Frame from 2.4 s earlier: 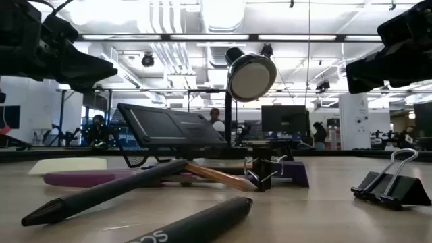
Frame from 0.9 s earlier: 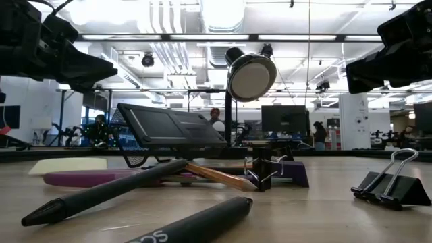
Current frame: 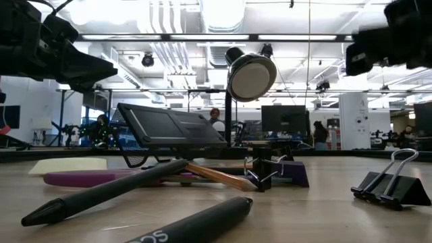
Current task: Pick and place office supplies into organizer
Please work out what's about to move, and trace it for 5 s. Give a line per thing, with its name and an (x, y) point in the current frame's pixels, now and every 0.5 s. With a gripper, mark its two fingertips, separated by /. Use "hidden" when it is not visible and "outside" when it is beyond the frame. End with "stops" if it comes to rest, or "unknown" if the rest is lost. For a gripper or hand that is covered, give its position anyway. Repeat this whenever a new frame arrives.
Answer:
black mesh desk organizer: (169, 134) (169, 134) (169, 134) (169, 134) (169, 134) (169, 134) (169, 134) (173, 133) (183, 131) (204, 132) (227, 134)
robot's left gripper: (116, 88)/(112, 84) (116, 88)/(112, 84) (117, 45)/(113, 35) (109, 18)/(104, 8) (107, 108)/(112, 100) (98, 136)/(111, 116) (109, 145)/(121, 123) (117, 152)/(130, 131) (146, 148)/(157, 125) (183, 146)/(191, 123) (218, 136)/(221, 114)
robot's right gripper: (357, 29)/(352, 32) (322, 31)/(321, 35) (330, 6)/(328, 10) outside (322, 10)/(322, 14) (317, 28)/(317, 32) stops

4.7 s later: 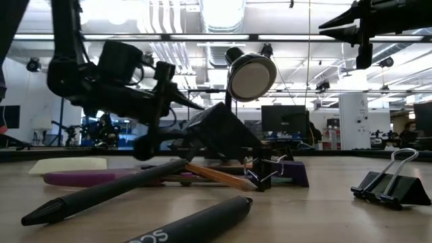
black mesh desk organizer: (217, 134) (233, 134) (248, 132) (250, 133) (252, 133) (256, 133) (252, 132) (204, 130) (122, 127) (115, 135) (111, 140)
robot's left gripper: (199, 141)/(205, 118) (221, 131)/(223, 114) (215, 109)/(215, 109) (205, 114)/(208, 105) (215, 124)/(221, 106) (228, 126)/(233, 113) (231, 117)/(231, 116) (190, 114)/(190, 114) (129, 111)/(129, 111) (138, 120)/(139, 120) (127, 91)/(138, 86)
robot's right gripper: (316, 30)/(317, 33) (316, 33)/(317, 36) (318, 40)/(318, 43) (317, 40)/(318, 43) (317, 41)/(318, 44) (317, 44)/(318, 47) (317, 44)/(318, 47) (318, 45)/(318, 48) (318, 45)/(318, 48) (311, 51)/(312, 54) (307, 55)/(308, 58)

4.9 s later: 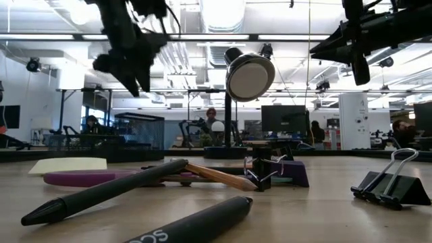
black mesh desk organizer: (111, 140) (111, 140) (111, 140) (110, 139) (117, 139) (121, 142) (121, 142) (131, 142) (153, 142) (171, 143) (175, 143)
robot's left gripper: (135, 99)/(144, 96) (79, 97)/(81, 97) (66, 116)/(67, 116) (79, 138)/(80, 138) (134, 151)/(134, 151) (151, 81)/(152, 81) (90, 122)/(91, 122) (76, 156)/(77, 155) (170, 163)/(171, 163) (162, 118)/(162, 118) (142, 137)/(143, 137)
robot's right gripper: (308, 54)/(309, 57) (301, 61)/(302, 64) (299, 66)/(300, 68) (299, 66)/(300, 69) (299, 66)/(301, 69) (298, 63)/(299, 66) (287, 74)/(288, 78) (249, 83)/(250, 86) (233, 87)/(234, 90) (237, 90)/(239, 93) (237, 92)/(239, 94)

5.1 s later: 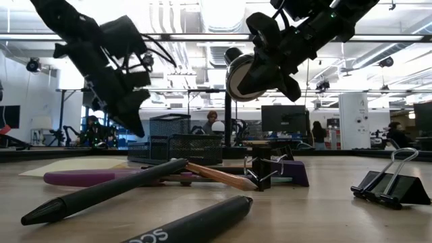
black mesh desk organizer: (175, 143) (165, 140) (166, 142) (163, 142) (160, 142) (158, 141) (155, 141) (153, 141) (153, 141) (141, 141) (134, 141)
orange pencil: (217, 175) (237, 178) (243, 178) stops
robot's left gripper: (141, 141)/(141, 142) (138, 152)/(138, 152) (141, 120)/(141, 119) (124, 123)/(125, 123) (123, 125)/(123, 125) (119, 137)/(120, 137) (120, 159)/(121, 159) (136, 124)/(137, 124) (111, 111)/(111, 110) (113, 103)/(114, 103) (87, 117)/(86, 117)
robot's right gripper: (237, 91)/(239, 94) (238, 92)/(239, 94) (244, 121)/(246, 124) (206, 139)/(208, 142) (214, 135)/(217, 136) (211, 126)/(214, 128) (211, 127)/(214, 128) (214, 129)/(216, 130) (214, 147)/(217, 148) (195, 132)/(197, 133) (196, 110)/(198, 113)

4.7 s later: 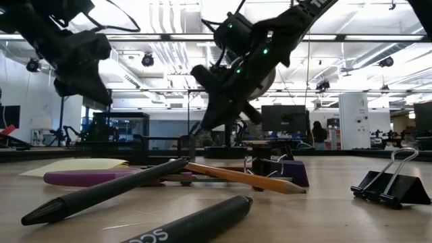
yellow sticky note pad: (76, 167) (76, 167) (76, 167) (79, 167) (82, 161) (85, 155) (88, 148) (116, 141) (145, 134) (167, 132) (166, 154)
orange pencil: (244, 178) (244, 178) (244, 178) (244, 178) (256, 175) (268, 173) (279, 170) stops
purple-handled scissors: (142, 178) (142, 178) (142, 178) (142, 178) (135, 183) (128, 188) (121, 193) stops
black pen: (105, 192) (105, 192) (105, 192) (105, 192) (109, 198) (113, 205) (117, 211) stops
black binder clip: (262, 174) (262, 174) (262, 174) (262, 174) (267, 175) (273, 175) (278, 175) stops
purple eraser: (293, 173) (293, 173) (293, 173) (293, 173) (298, 175) (302, 176) (307, 177) stops
robot's left gripper: (108, 109)/(108, 109) (82, 128)/(82, 123) (46, 155)/(60, 138) (61, 180)/(77, 165) (76, 185)/(89, 174) (103, 186)/(104, 185) (104, 129)/(104, 129) (143, 65)/(143, 65) (166, 96)/(166, 96) (173, 123)/(173, 123) (169, 137)/(168, 142)
robot's right gripper: (202, 128)/(204, 129) (191, 100)/(193, 104) (186, 90)/(188, 94) (181, 81)/(191, 101) (175, 82)/(187, 102) (180, 89)/(192, 108) (182, 90)/(194, 108) (213, 67)/(223, 78) (227, 69)/(236, 77) (231, 72)/(238, 79) (231, 72)/(238, 79)

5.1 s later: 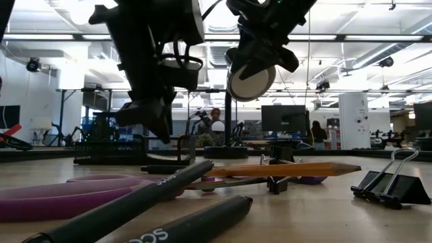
small black binder clip: (286, 166) (286, 166) (286, 166) (286, 166) (286, 166) (286, 166) (286, 166) (286, 166) (286, 166) (284, 164) (237, 124)
robot's left gripper: (169, 139)/(167, 145) (155, 90)/(157, 89) (126, 71)/(128, 64) (128, 69)/(131, 60) (136, 63)/(139, 52) (138, 61)/(143, 49) (139, 60)/(144, 48) (141, 59)/(146, 46) (141, 59)/(147, 46) (142, 59)/(148, 47) (146, 63)/(152, 51)
robot's right gripper: (231, 73)/(239, 79) (272, 86)/(276, 93) (313, 117)/(294, 119) (311, 146)/(270, 133) (302, 162)/(261, 149) (304, 171)/(272, 162) (289, 159)/(257, 148) (310, 167)/(269, 157) (303, 173)/(270, 164) (295, 172)/(280, 168) (263, 151)/(256, 148)

